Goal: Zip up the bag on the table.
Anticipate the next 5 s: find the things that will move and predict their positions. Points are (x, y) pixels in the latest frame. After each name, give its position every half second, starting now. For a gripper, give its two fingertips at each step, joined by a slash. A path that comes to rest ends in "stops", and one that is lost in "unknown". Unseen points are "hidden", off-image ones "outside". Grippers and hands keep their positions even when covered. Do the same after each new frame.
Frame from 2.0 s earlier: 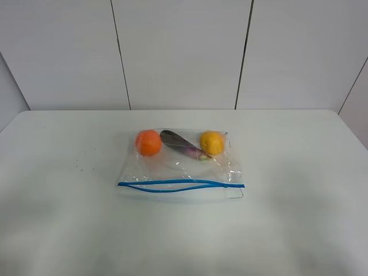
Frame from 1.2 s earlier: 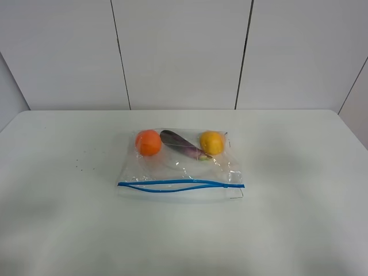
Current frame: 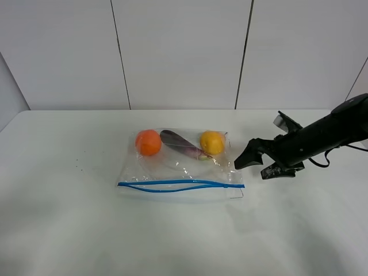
clear bag of produce with blue zipper: (181, 161) (181, 161) (181, 161) (181, 161) (180, 160) (179, 155) (178, 149) (177, 143) (177, 141) stops
right gripper: (235, 167)/(262, 176) (231, 165)/(249, 179) (225, 165)/(240, 179) (218, 171)/(228, 180) (220, 173)/(228, 180) (223, 174)/(226, 177) (222, 164)/(224, 168) (220, 154)/(221, 158) (220, 152)/(221, 155) stops

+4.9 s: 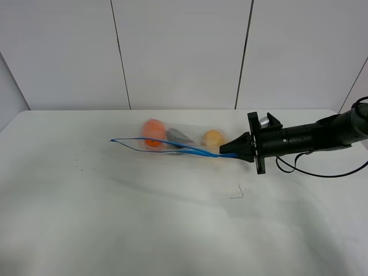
left gripper: outside outside outside outside outside (213, 131)/(214, 166) (215, 141)/(216, 174) (216, 144)/(218, 167) (218, 147)/(219, 159) (218, 151)/(218, 157) (218, 152)/(218, 157)

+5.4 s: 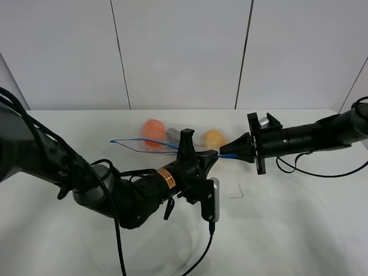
left gripper: (218, 153)/(218, 156) (188, 152)/(189, 156) (156, 146)/(157, 150) (124, 139)/(125, 142) (119, 142)/(120, 145) (110, 139)/(114, 154) (91, 141)/(104, 166) (88, 141)/(103, 158) (90, 138)/(105, 150) (101, 140)/(113, 152) (75, 164)/(97, 171)

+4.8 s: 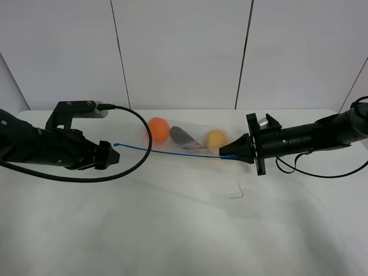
clear bag of produce with blue zipper: (179, 140) (179, 140) (179, 140) (179, 140) (179, 140) (179, 140) (179, 140) (179, 141) (179, 146) (180, 155) (180, 160)
left gripper: (109, 144)/(119, 158) (40, 186)/(74, 186) (8, 224)/(31, 225) outside outside outside outside outside outside outside outside
right gripper: (219, 152)/(220, 155) (219, 152)/(220, 155) (219, 152)/(220, 155) (219, 152)/(220, 155) (219, 152)/(220, 155) (219, 152)/(220, 155) (219, 152)/(220, 155) (219, 152)/(221, 156) (227, 151)/(235, 158) (265, 144)/(290, 147) (302, 139)/(343, 137)

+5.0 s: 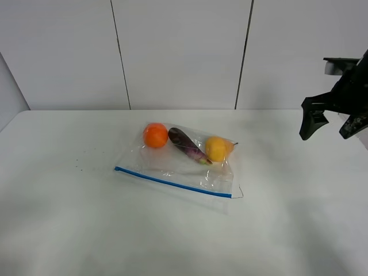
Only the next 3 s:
right gripper: (302, 139)/(343, 137) (329, 135)/(367, 136) (348, 213)/(367, 219) outside outside outside outside

